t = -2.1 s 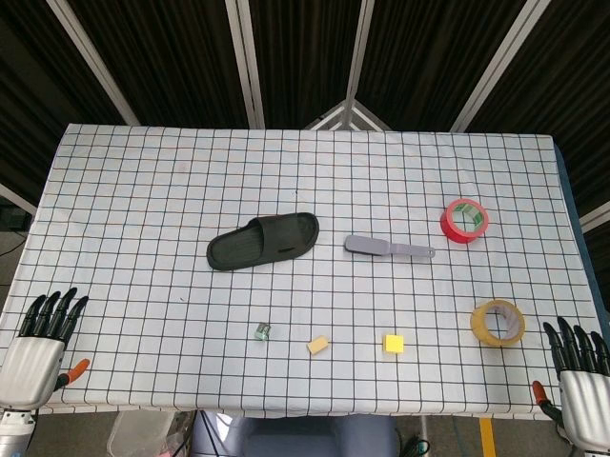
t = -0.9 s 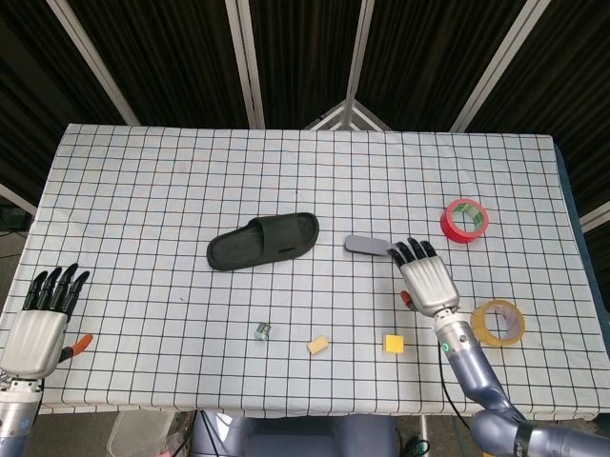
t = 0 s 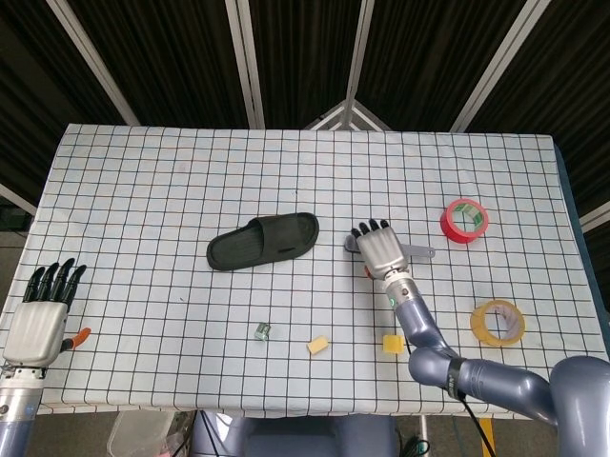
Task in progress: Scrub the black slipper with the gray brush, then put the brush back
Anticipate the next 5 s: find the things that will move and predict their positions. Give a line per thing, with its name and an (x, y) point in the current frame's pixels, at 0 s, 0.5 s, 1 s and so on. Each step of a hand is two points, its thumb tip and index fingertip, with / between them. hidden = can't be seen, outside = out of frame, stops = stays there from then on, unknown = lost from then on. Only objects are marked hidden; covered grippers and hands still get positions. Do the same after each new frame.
gray brush: (387, 248) (387, 248) (387, 248) (387, 248) (387, 247) (386, 247) (382, 249) (380, 247) (369, 240) (342, 235) (309, 234)
left robot hand: (90, 329)/(85, 266) (86, 327)/(79, 264) (86, 327)/(79, 263) (84, 327)/(78, 263) (86, 327)/(79, 263) (86, 328)/(80, 264) (87, 328)/(82, 265) (91, 330)/(89, 267) (120, 313)/(128, 258) (155, 291)/(172, 244) (183, 284)/(203, 241)
right robot hand: (366, 266)/(353, 229) (363, 262)/(349, 226) (367, 259)/(354, 223) (369, 258)/(356, 226) (369, 258)/(357, 229) (367, 258)/(356, 231) (363, 260)/(353, 232) (360, 258)/(350, 230) (349, 253)/(339, 225) (323, 248)/(311, 220) (290, 248)/(277, 219)

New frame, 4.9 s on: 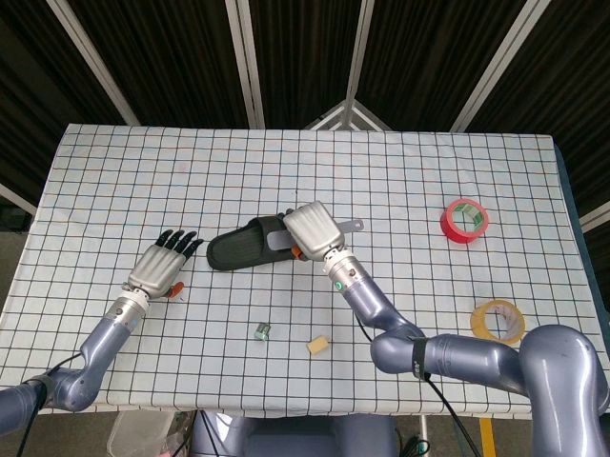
gray brush: (313, 233) (296, 237) (288, 241) (281, 244) (273, 242) (278, 240) (293, 234) (289, 238) (279, 247) (294, 238) (315, 227)
right robot hand: (294, 248)/(280, 218) (277, 251)/(263, 222) (270, 256)/(253, 225) (264, 258)/(248, 227) (256, 256)/(244, 226) (261, 253)/(250, 224) (275, 247)/(265, 218) (272, 251)/(262, 223) (262, 260)/(250, 232) (276, 250)/(268, 221) (296, 237)/(290, 208)

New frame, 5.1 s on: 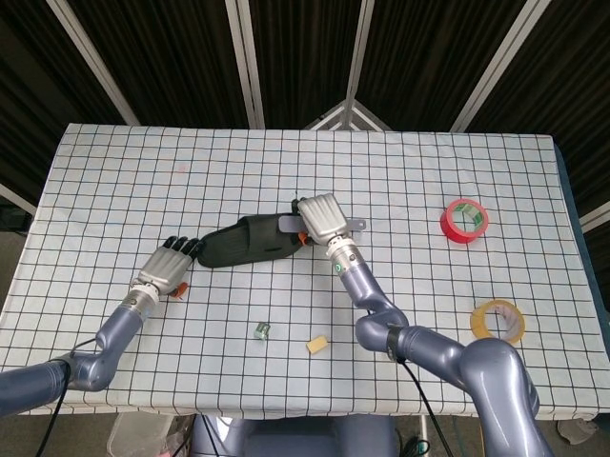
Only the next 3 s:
gray brush: (319, 225) (328, 224) (410, 255) (413, 269) (410, 276) (406, 269) (404, 268)
left robot hand: (186, 284)/(204, 243) (190, 288)/(209, 236) (112, 318)/(114, 252) (111, 332)/(111, 268) stops
right robot hand: (300, 234)/(295, 206) (308, 235)/(301, 206) (388, 264)/(383, 235) (392, 278)/(386, 250) (389, 284)/(382, 256) (391, 282)/(378, 250) (397, 283)/(382, 245)

